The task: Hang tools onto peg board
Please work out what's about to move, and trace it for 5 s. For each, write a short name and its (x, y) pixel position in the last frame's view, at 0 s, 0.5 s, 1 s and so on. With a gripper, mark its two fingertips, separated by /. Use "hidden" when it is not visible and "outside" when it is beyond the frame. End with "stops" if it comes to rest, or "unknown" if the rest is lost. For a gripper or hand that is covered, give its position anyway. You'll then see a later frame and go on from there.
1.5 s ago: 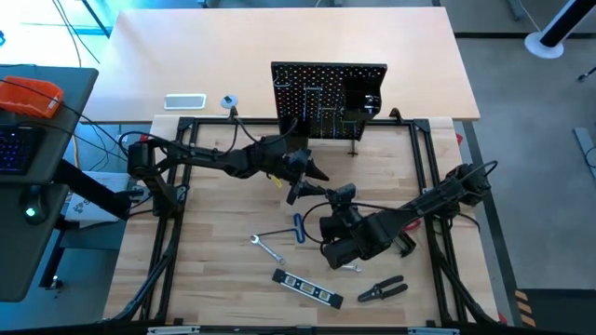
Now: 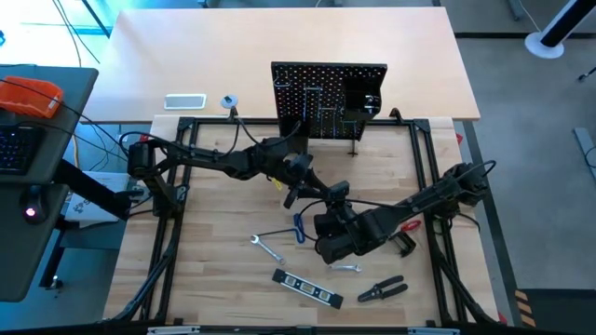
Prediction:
robot's left gripper: (327, 190)/(326, 196) (327, 191)/(325, 196) (326, 191)/(324, 196) (313, 163)/(313, 169) (292, 129)/(293, 135) (285, 118)/(286, 124) (292, 116)/(293, 122) (295, 117)/(297, 123) (296, 113)/(299, 125) (283, 156)/(281, 169) (276, 231)/(269, 243)
robot's right gripper: (323, 192)/(322, 190) (323, 193)/(323, 190) (334, 195)/(335, 188) (348, 195)/(350, 188) (351, 203)/(353, 195) (353, 211)/(356, 204) (360, 214)/(362, 207) (359, 214)/(361, 206) (358, 213)/(361, 206) (354, 223)/(356, 215) (346, 235)/(348, 226)

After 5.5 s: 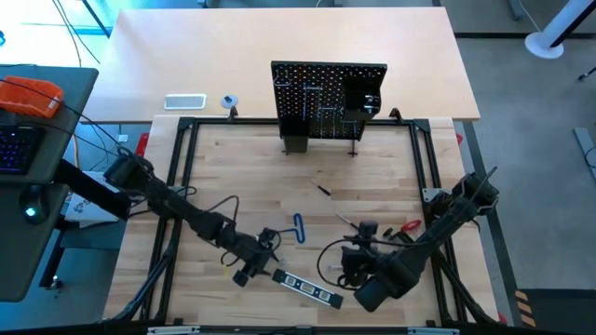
black and silver spirit level: (307, 288) (307, 288) (307, 288) (309, 286) (319, 274) (325, 255) (331, 235) (333, 223) (327, 202) (306, 173) (296, 161)
robot's left gripper: (278, 263)/(271, 275) (291, 271)/(283, 285) (297, 275)/(290, 289) (297, 276)/(293, 285) (303, 262)/(299, 272) (308, 230)/(307, 242) (311, 220)/(312, 232) (311, 217)/(313, 229) (305, 199)/(308, 211) (280, 170)/(285, 183) (270, 163)/(275, 175)
robot's right gripper: (342, 246)/(344, 237) (331, 269)/(333, 259) (329, 291)/(329, 279) (331, 298)/(330, 283) (354, 294)/(357, 278) (366, 279)/(371, 265) (350, 253)/(357, 240) (342, 239)/(351, 227) (334, 231)/(344, 221) (292, 235)/(297, 221) (293, 188)/(300, 174)

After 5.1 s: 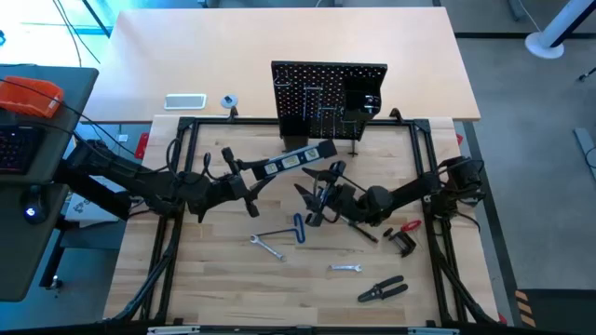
black and silver spirit level: (294, 160) (301, 158) (303, 162) (304, 163) (304, 169) (303, 179) (302, 178) (300, 174) (295, 161) (290, 148) (293, 139)
robot's left gripper: (270, 161)/(275, 173) (277, 161)/(282, 172) (282, 165)/(288, 175) (281, 163)/(289, 177) (283, 170)/(290, 193) (288, 164)/(291, 186) (300, 173)/(297, 194) (308, 173)/(308, 183) (307, 171)/(307, 174) (299, 142)/(299, 144) (308, 134)/(308, 137)
robot's right gripper: (296, 183)/(302, 169) (298, 169)/(303, 155) (307, 158)/(312, 146) (308, 157)/(309, 153) (308, 158)/(309, 154) (294, 183)/(294, 179) (288, 183)/(288, 179) (287, 179)/(287, 175) (289, 171)/(290, 165) (305, 162)/(313, 146) (313, 185)/(318, 168)

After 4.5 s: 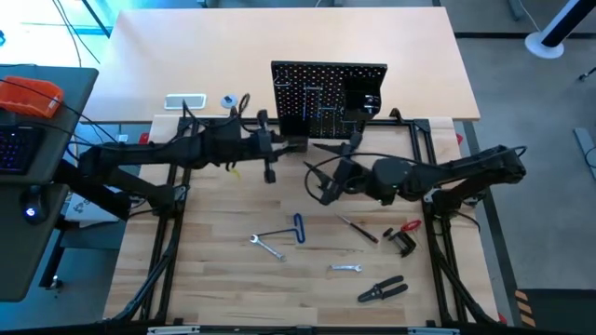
black and silver spirit level: (290, 148) (293, 139) (296, 131) (298, 126) (297, 127) stops
robot's left gripper: (299, 142)/(299, 144) (308, 134)/(308, 137) (311, 121)/(311, 124) (309, 121)/(309, 123) (307, 120)/(307, 124) (304, 122)/(304, 129) (305, 121)/(305, 126) (305, 120)/(305, 125) (299, 123)/(299, 128) (296, 119)/(297, 131) (296, 120)/(296, 136)
robot's right gripper: (305, 162)/(313, 146) (313, 185)/(318, 168) (323, 195)/(328, 179) stops

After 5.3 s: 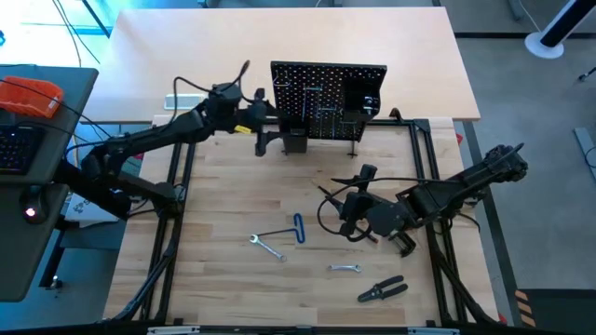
robot's left gripper: (290, 116)/(290, 132) (269, 158)/(266, 174) (270, 209)/(266, 225) (259, 233)/(255, 247) (266, 241)/(263, 253) (262, 239)/(258, 249) (259, 244)/(259, 244) (262, 245)/(262, 245) (262, 244)/(262, 245) (262, 242)/(259, 249) (261, 242)/(259, 249)
robot's right gripper: (326, 196)/(332, 180) (332, 229)/(332, 212) (335, 245)/(335, 229) (331, 248)/(332, 233) (319, 252)/(319, 237) (315, 253)/(316, 238) (315, 252)/(315, 237) (315, 253)/(315, 238) (302, 261)/(300, 249) (287, 257)/(287, 252) (286, 254)/(285, 252)

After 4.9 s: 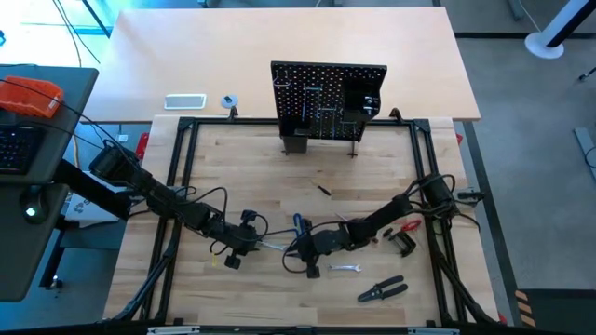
large silver combination wrench: (271, 246) (271, 246) (270, 244) (269, 242) (268, 241) (268, 240) (268, 240) (268, 240) (269, 237) (271, 228) (278, 202)
robot's left gripper: (261, 242)/(259, 249) (263, 243)/(260, 250) (262, 243)/(260, 250) (260, 237)/(258, 244) (264, 234)/(261, 241) (263, 228)/(260, 237) (262, 230)/(259, 236) (262, 230)/(259, 236) (262, 229)/(259, 236) (262, 222)/(260, 229) (267, 197)/(268, 205)
robot's right gripper: (286, 255)/(286, 252) (287, 252)/(286, 250) (285, 253)/(285, 251) (285, 254)/(285, 252) (285, 254)/(285, 252) (285, 254)/(285, 252) (285, 254)/(285, 252) (285, 254)/(285, 252) (290, 251)/(290, 243) (305, 238)/(306, 229) (328, 226)/(333, 217)

